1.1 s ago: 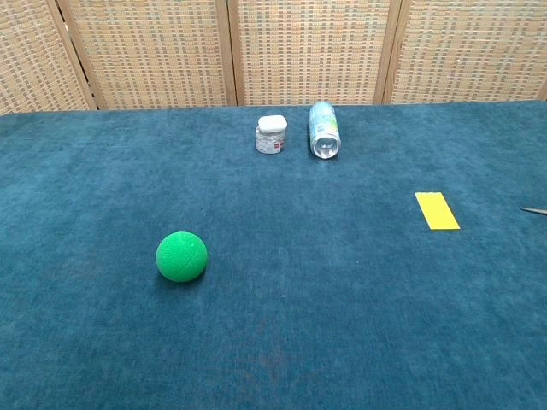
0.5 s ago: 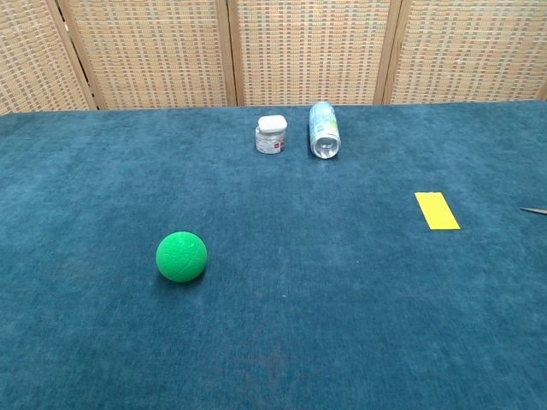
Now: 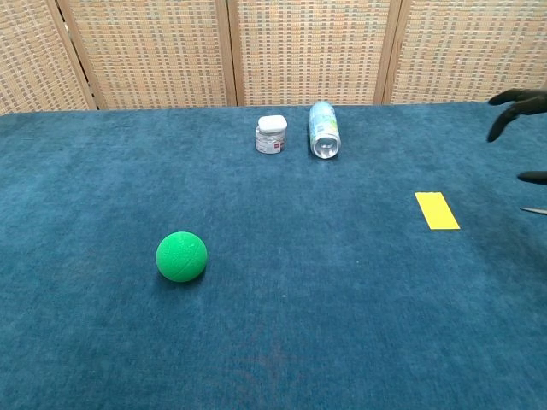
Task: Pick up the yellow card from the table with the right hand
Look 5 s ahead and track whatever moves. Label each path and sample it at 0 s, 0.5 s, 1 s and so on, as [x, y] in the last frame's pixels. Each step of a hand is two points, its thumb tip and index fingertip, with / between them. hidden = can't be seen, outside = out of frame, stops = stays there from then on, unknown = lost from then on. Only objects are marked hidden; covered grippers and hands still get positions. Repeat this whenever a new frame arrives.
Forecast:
yellow card: [437, 211] [437, 211] [437, 211] [437, 211] [438, 212] [437, 209] [437, 209] [437, 209] [437, 209] [438, 209] [442, 201]
right robot hand: [519, 177]/[490, 140] [459, 171]/[441, 154] [437, 195]/[422, 179] [440, 203]/[425, 189] [444, 208]/[430, 195] [454, 179]/[433, 159] [450, 184]/[439, 174] [438, 197]/[431, 185] [435, 199]/[435, 190] [433, 198]/[437, 191] [442, 186]/[446, 179]

